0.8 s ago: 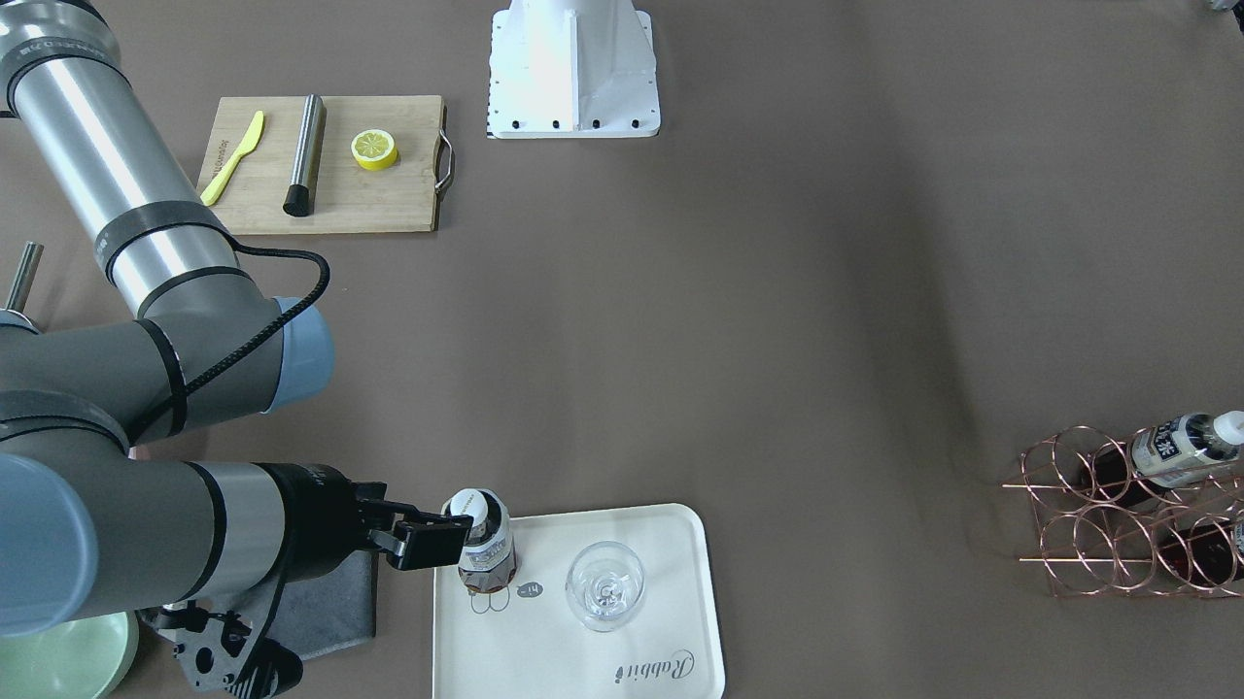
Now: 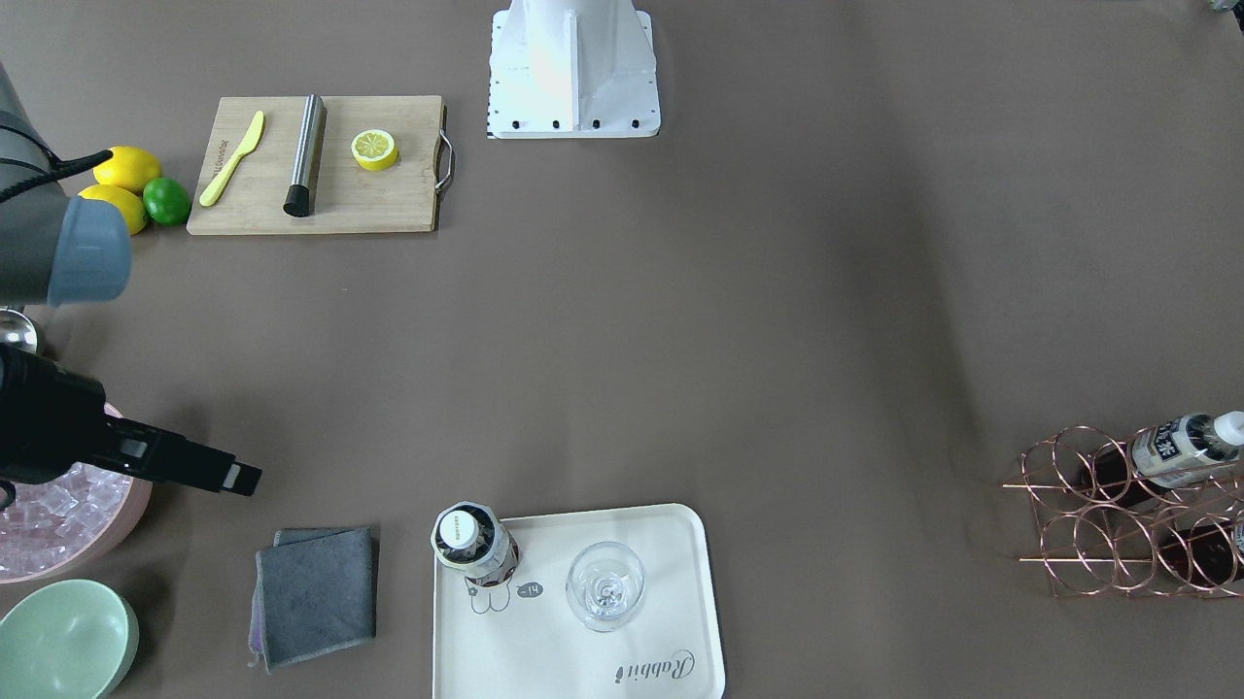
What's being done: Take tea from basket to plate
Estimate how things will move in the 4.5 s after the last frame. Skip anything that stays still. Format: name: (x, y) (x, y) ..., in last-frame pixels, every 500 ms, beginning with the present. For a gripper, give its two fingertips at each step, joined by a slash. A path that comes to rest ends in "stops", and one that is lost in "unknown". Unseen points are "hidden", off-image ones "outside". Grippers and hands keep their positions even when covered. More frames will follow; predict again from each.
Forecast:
robot's right gripper: (259, 484)/(188, 465) (98, 372)/(21, 375) outside outside outside stops

